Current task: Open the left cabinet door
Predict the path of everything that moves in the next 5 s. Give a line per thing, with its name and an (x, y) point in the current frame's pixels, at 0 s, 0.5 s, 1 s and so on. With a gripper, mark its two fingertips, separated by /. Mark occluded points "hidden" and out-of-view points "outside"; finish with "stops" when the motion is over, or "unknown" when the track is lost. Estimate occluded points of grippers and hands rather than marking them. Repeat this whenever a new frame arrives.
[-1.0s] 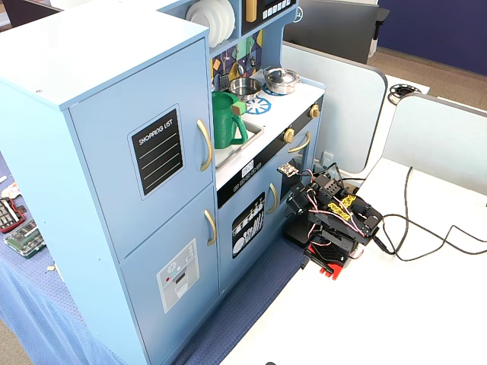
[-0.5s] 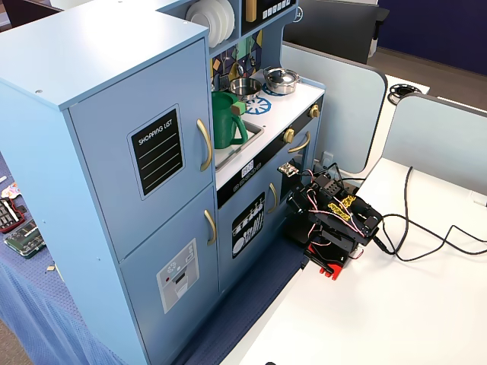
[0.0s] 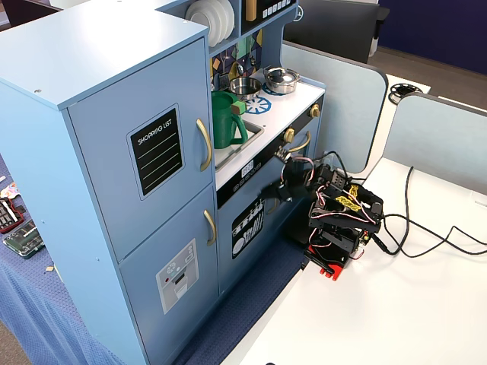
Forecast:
blue cabinet door with shopping list: (151, 147) (151, 147) (151, 147) (151, 147) (158, 151) (166, 155) (166, 156) (172, 162) (177, 169) stops
black robot gripper: (260, 192)/(260, 199) (245, 159)/(244, 173) (228, 144)/(226, 161) (209, 148)/(208, 166) (215, 155)/(217, 174) (236, 150)/(237, 168) (245, 145)/(243, 157) (252, 166)/(251, 176) (260, 187)/(260, 195) (271, 206)/(273, 212) (278, 213)/(281, 218)

